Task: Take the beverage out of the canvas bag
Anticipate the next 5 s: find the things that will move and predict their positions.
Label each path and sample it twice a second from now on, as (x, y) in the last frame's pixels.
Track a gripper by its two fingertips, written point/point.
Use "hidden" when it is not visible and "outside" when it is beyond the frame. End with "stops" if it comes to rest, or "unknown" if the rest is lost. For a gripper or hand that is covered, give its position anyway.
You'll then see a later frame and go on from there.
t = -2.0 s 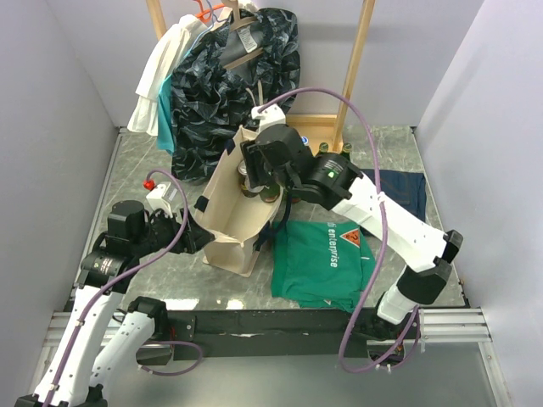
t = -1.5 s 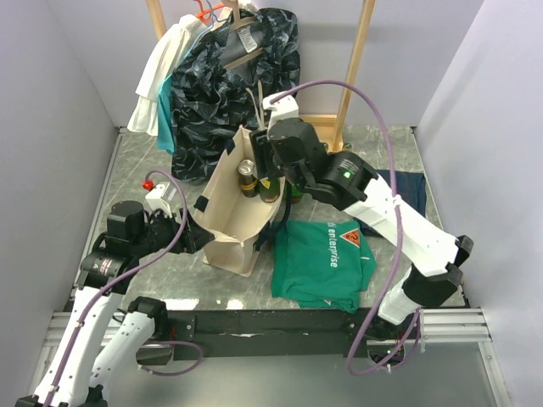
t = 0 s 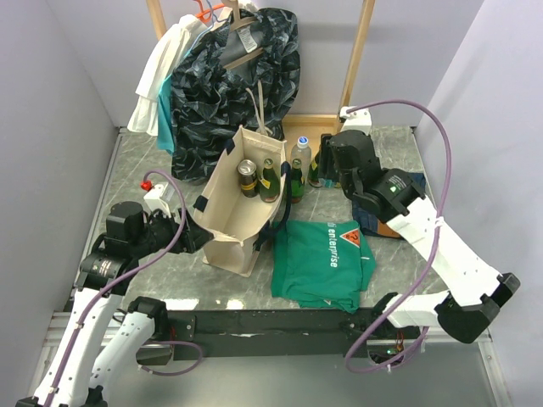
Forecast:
silver drink can: (331, 175) (322, 181) (316, 180) (315, 183) stops
robot's right gripper: (324, 158)/(346, 158) (318, 168)/(338, 169) (313, 167)/(331, 168) (312, 172)/(330, 174) (312, 172)/(330, 174) (311, 176)/(328, 178) stops

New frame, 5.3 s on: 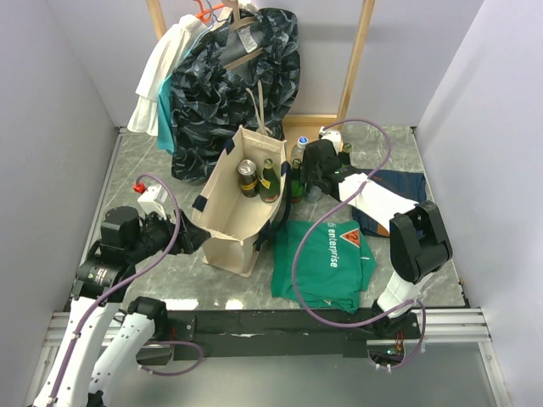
robot's right gripper: (307, 174)/(328, 176) (308, 171)/(332, 174) (317, 158)/(342, 162) (297, 147)/(324, 148) (251, 165)/(277, 157) (240, 169)/(264, 159) (243, 161)/(268, 152) (245, 167)/(269, 158) (247, 168)/(270, 163) (254, 160)/(274, 157) (258, 156)/(277, 156)

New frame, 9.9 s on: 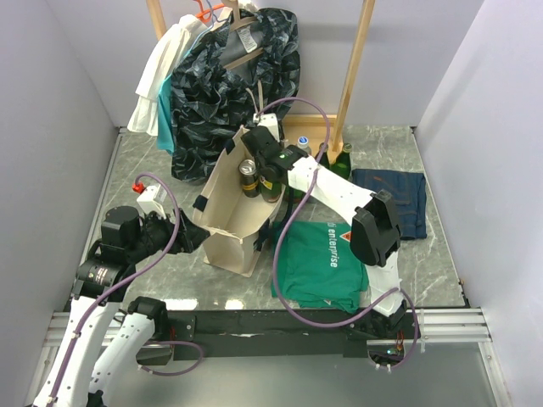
green bottle with yellow label: (270, 182) (271, 183) (268, 185) (266, 189) (264, 191) (262, 195) (261, 198) (260, 199) (261, 198) (262, 195) (262, 192)
robot's right gripper: (265, 164)/(275, 163) (265, 166)/(275, 164) (262, 169)/(272, 166) (261, 173)/(270, 170) (259, 175)/(268, 172) (256, 178)/(265, 175) (256, 182)/(264, 178) (255, 184)/(264, 180) (254, 184)/(263, 180) (254, 180)/(263, 175) (254, 176)/(263, 171)

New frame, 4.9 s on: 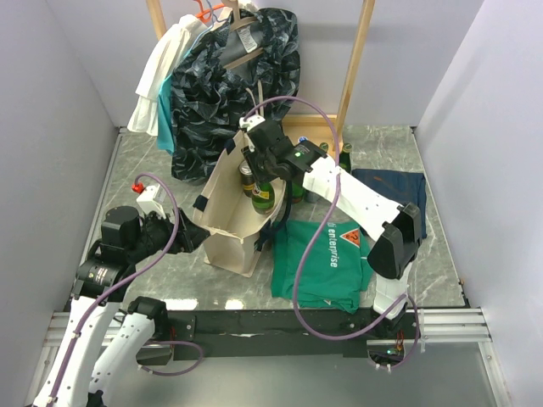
green bottle with yellow label: (262, 192) (262, 190) (264, 186) (265, 180) (267, 175) (270, 170) (274, 161) (291, 156) (321, 160) (340, 174) (343, 176)
robot's right gripper: (254, 176)/(263, 171) (253, 173)/(263, 168) (254, 165)/(264, 160) (256, 157)/(266, 152) (257, 149)/(268, 144) (258, 143)/(269, 138) (264, 132)/(276, 127) (282, 117)/(295, 114) (325, 121)/(338, 120) (348, 143)/(359, 144) (354, 149)/(365, 151)

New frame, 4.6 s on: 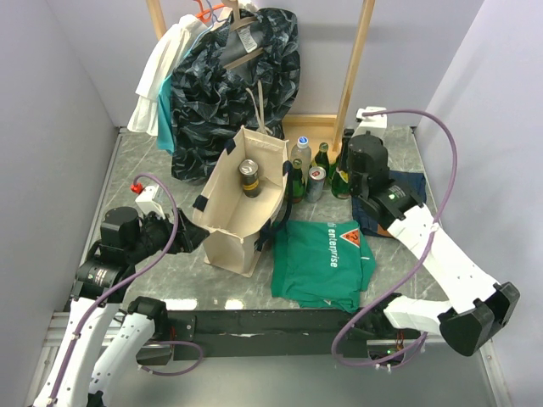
green bottle with yellow label: (343, 176) (343, 175) (343, 175) (339, 176) (336, 178) (334, 182) (333, 182) stops
robot's right gripper: (348, 146)/(360, 147) (355, 150)/(365, 152) (352, 147)/(362, 150) (348, 151)/(358, 153) (343, 154)/(353, 156) (341, 158)/(350, 160) (339, 158)/(348, 160) (338, 158)/(347, 160) stops

